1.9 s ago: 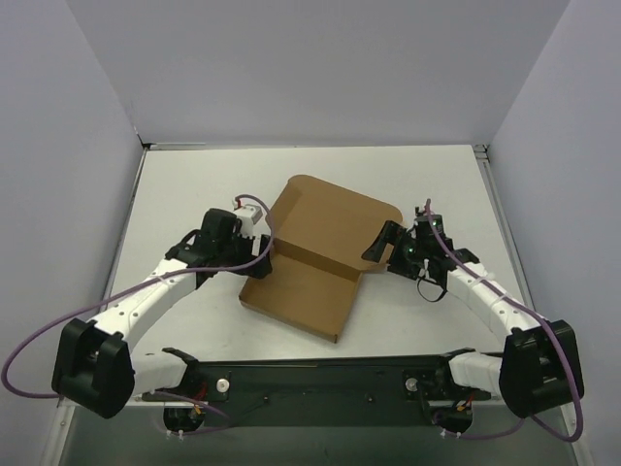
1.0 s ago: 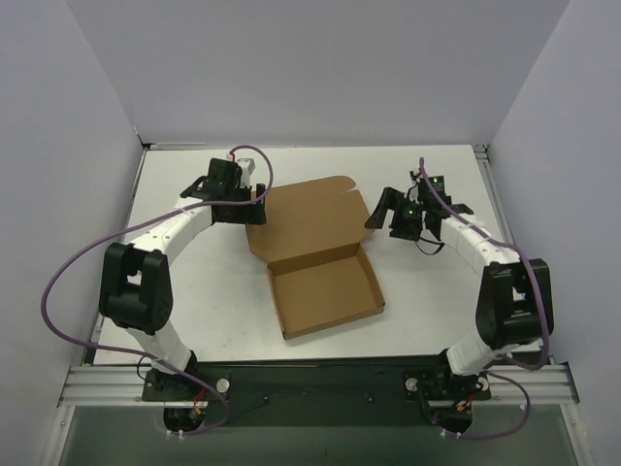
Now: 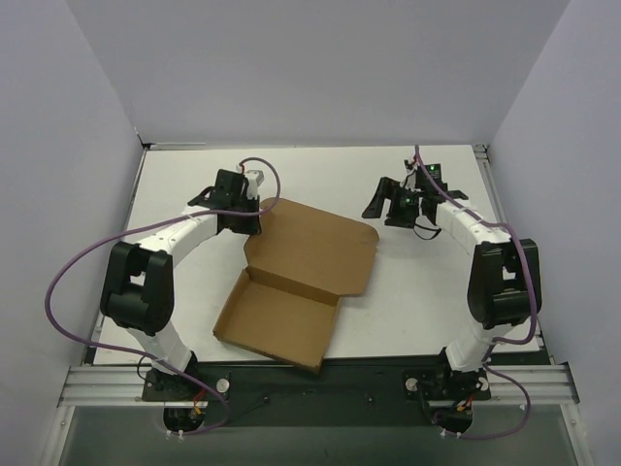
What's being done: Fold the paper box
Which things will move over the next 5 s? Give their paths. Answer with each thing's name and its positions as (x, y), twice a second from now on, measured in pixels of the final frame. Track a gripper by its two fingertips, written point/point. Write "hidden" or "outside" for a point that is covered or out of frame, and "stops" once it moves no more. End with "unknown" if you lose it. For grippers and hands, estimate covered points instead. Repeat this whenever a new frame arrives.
brown cardboard box: (296, 282) (299, 281) (302, 280) (306, 265) (310, 240) (305, 240) (298, 245) (299, 252) (300, 256) (302, 258) (305, 262)
robot's left gripper: (259, 230)/(260, 230) (262, 229)/(263, 229) (266, 228)/(267, 228) (266, 221)/(267, 221) (268, 204)/(269, 204) (254, 205)/(276, 207) (226, 186)/(253, 189) (213, 212)/(240, 215) (219, 218)/(236, 220) (234, 222)/(234, 222) (241, 221)/(241, 221)
robot's right gripper: (364, 215)/(383, 221) (367, 236)/(386, 245) (358, 249)/(373, 255) (363, 240)/(364, 240) (365, 210)/(365, 210) (351, 200)/(351, 200) (339, 203)/(340, 203) (339, 205)/(340, 205) (340, 206)/(340, 205) (347, 215)/(362, 209) (359, 199)/(380, 187)

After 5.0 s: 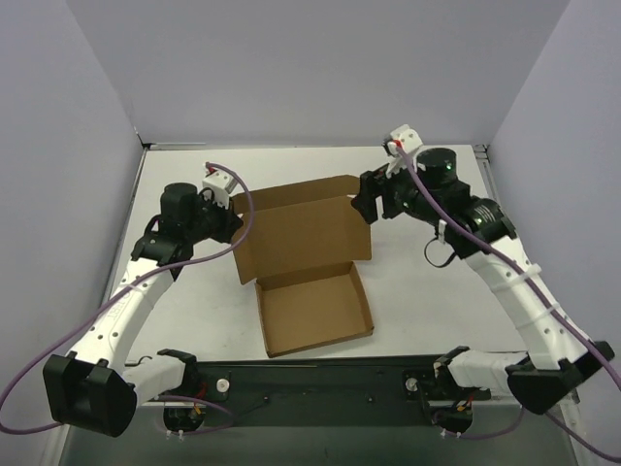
brown cardboard box: (306, 262) (305, 264) (305, 266) (307, 250) (313, 227) (324, 238) (329, 248) (334, 256) (339, 258) stops
robot's left gripper: (241, 221)/(241, 221) (243, 222)/(243, 222) (244, 222)/(244, 222) (250, 204)/(250, 204) (266, 177)/(266, 177) (276, 196)/(276, 196) (280, 209)/(280, 209) (285, 235)/(285, 235) (289, 249)/(289, 249) (288, 257)/(288, 257) (281, 262)/(289, 264)
robot's right gripper: (354, 200)/(374, 188) (351, 220)/(367, 209) (354, 219)/(365, 211) (359, 204)/(359, 204) (369, 189)/(369, 189) (376, 205)/(376, 205) (382, 218)/(383, 219) (380, 240)/(388, 241) (374, 275)/(397, 273) (375, 281)/(397, 275) (351, 254)/(375, 253)

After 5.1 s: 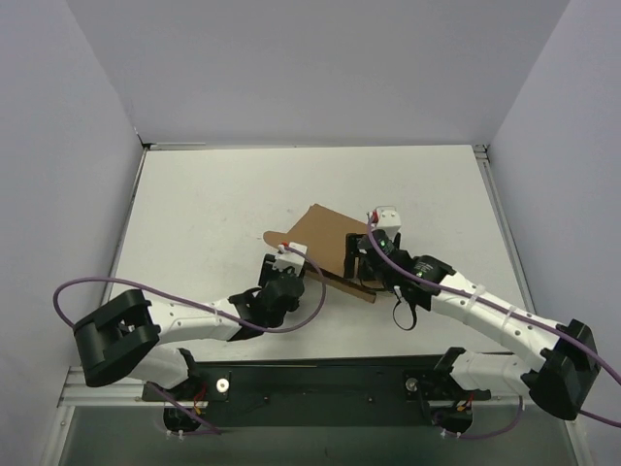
robot's left gripper: (273, 264)/(291, 270) (266, 271)/(293, 286) (268, 217)/(295, 227) (289, 230)/(309, 238) (286, 228)/(307, 237) (287, 235)/(308, 244) (292, 237)/(310, 246) (286, 236)/(308, 245) (273, 221)/(298, 228) (255, 208)/(280, 211) (237, 201)/(263, 203)
robot's right gripper: (348, 261)/(371, 260) (347, 261)/(368, 262) (349, 264)/(370, 265) (349, 267)/(371, 267) (358, 263)/(385, 263) (372, 276)/(396, 278) (348, 283)/(377, 268) (328, 302)/(345, 275) (328, 290)/(344, 266) (339, 277)/(343, 272) (344, 277)/(344, 277)

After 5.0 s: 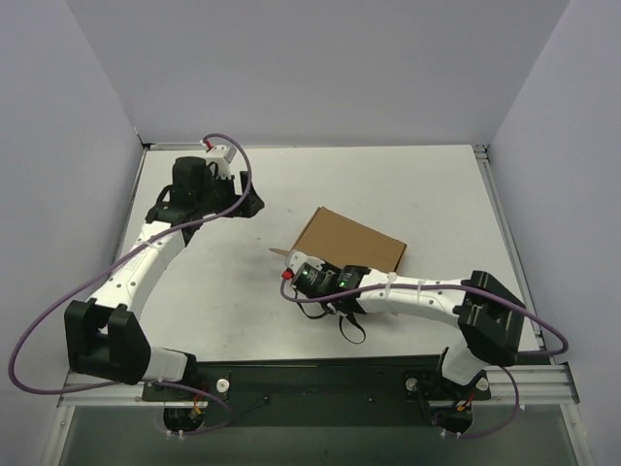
brown cardboard box: (344, 258) (337, 262) (336, 259) (334, 262) (331, 266) (332, 268) (333, 269) (337, 265) stops
robot's left gripper: (237, 201)/(263, 203) (235, 194)/(261, 206) (260, 202)/(276, 221) (260, 192)/(276, 209) (269, 193)/(284, 208) (282, 211)/(291, 222) (285, 225)/(288, 228) stops
robot's right gripper: (344, 277)/(344, 277) (342, 265)/(343, 264) (346, 258)/(346, 258) (340, 257)/(340, 256) (337, 260)/(337, 260) (338, 259)/(338, 259) (340, 256)/(343, 252) (351, 250)/(372, 238) (388, 255)/(415, 247) (401, 258)/(416, 255) (403, 258)/(405, 258)

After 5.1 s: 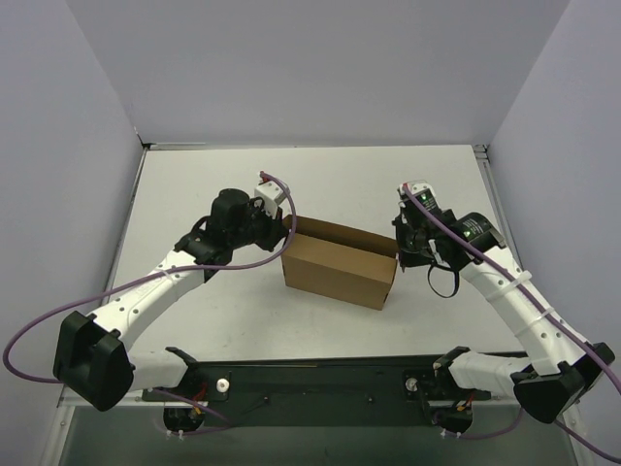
robot's left gripper: (286, 229)/(288, 231) (285, 229)/(288, 231) (287, 230)/(289, 232) (287, 230)/(289, 232) (288, 231)/(290, 233) (288, 231)/(291, 233) (288, 231)/(291, 233) (288, 231)/(291, 233) (288, 231)/(291, 233) (288, 232)/(291, 233) (271, 225)/(293, 244)

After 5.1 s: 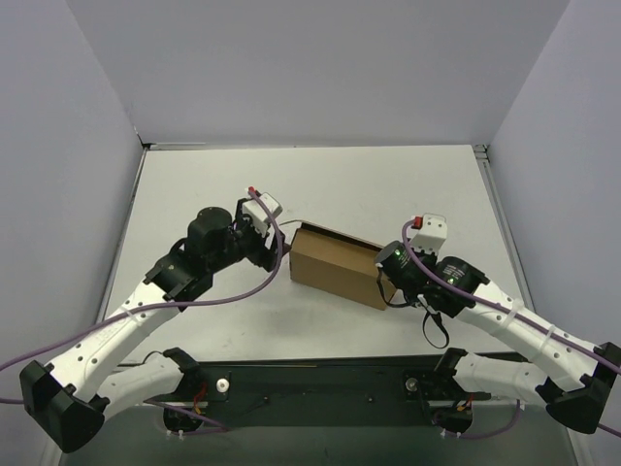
robot's left gripper: (269, 225)/(291, 246) (266, 223)/(288, 244) (280, 224)/(288, 232) (289, 226)/(289, 226) (290, 225)/(290, 225) (293, 226)/(293, 226) (292, 230)/(292, 230) (294, 228)/(294, 228) (296, 227)/(296, 227) (296, 226)/(296, 226) (289, 230)/(289, 230)

